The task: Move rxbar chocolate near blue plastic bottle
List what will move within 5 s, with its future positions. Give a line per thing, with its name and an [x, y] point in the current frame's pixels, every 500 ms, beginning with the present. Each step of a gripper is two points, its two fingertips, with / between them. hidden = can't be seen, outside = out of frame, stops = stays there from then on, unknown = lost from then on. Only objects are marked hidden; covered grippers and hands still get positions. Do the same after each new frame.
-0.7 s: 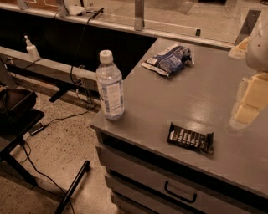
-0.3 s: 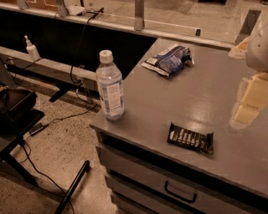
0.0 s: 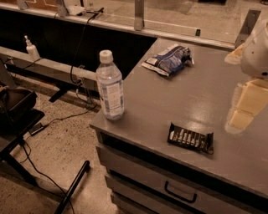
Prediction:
black rxbar chocolate bar: [191, 139] [191, 139] [191, 139] [191, 139] [191, 137] [190, 136] [189, 130] [184, 122] [168, 120] [155, 118] [149, 117]
robot gripper: [230, 130]/[226, 60] [214, 145]/[212, 79] [204, 150]/[203, 99] [196, 151]/[197, 118] [193, 148]/[195, 127] [193, 147]/[194, 126] [193, 138]/[194, 119] [188, 129]/[189, 112] [172, 126]/[174, 110] [160, 124]/[161, 108] [154, 122]/[155, 107]

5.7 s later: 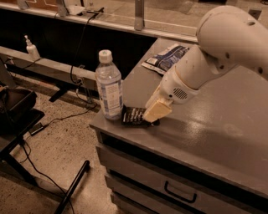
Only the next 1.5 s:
robot gripper: [146, 119]/[147, 106] [155, 124]/[156, 97] [165, 130]/[165, 88] [171, 133]/[171, 82]

